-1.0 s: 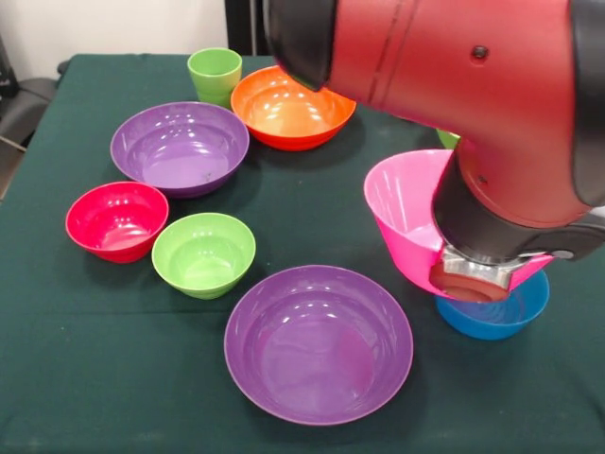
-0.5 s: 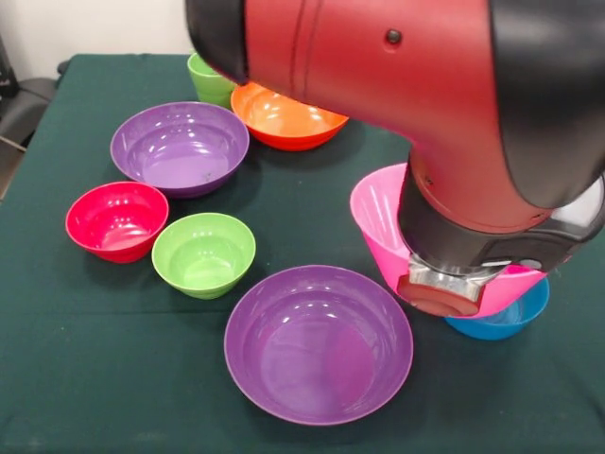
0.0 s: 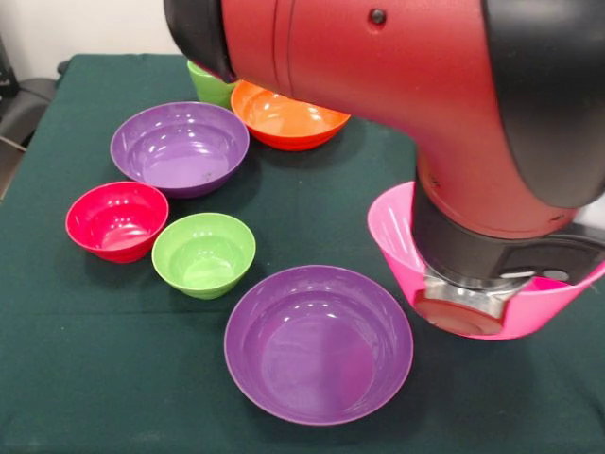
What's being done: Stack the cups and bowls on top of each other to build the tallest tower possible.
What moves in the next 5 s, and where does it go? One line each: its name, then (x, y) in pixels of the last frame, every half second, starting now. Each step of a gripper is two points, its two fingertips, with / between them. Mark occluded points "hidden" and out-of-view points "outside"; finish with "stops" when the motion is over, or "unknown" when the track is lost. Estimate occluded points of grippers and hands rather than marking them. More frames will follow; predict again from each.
large pink bowl: (488, 255) (523, 269) (533, 274) (533, 274) (539, 270) (552, 246) (542, 232) (520, 228) (513, 225) stops
robot gripper: (446, 317)/(450, 301) (492, 331)/(495, 315) (510, 338)/(513, 322) (509, 338)/(512, 322) (514, 329)/(519, 313) (526, 295)/(533, 279) (519, 280)/(527, 263) (493, 279)/(500, 263) (486, 276)/(492, 260) (484, 273)/(490, 257) (478, 274)/(483, 258)

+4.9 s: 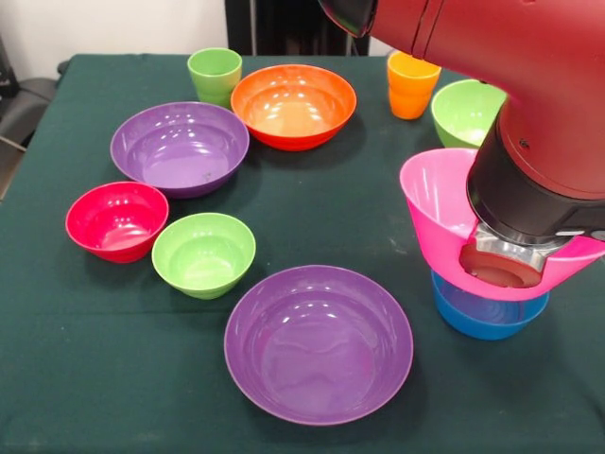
large pink bowl: (509, 223) (510, 224) (502, 220) (491, 217) (468, 220) (459, 226) (483, 234) (509, 261) (517, 326) (514, 360) (513, 360)
robot gripper: (478, 274)/(483, 258) (478, 275)/(483, 259) (468, 271)/(473, 255) (453, 268)/(458, 251) (422, 271)/(427, 254) (408, 280)/(414, 263) (439, 288)/(444, 272) (466, 306)/(470, 280) (488, 315)/(492, 283) (507, 307)/(512, 275) (523, 273)/(529, 244)

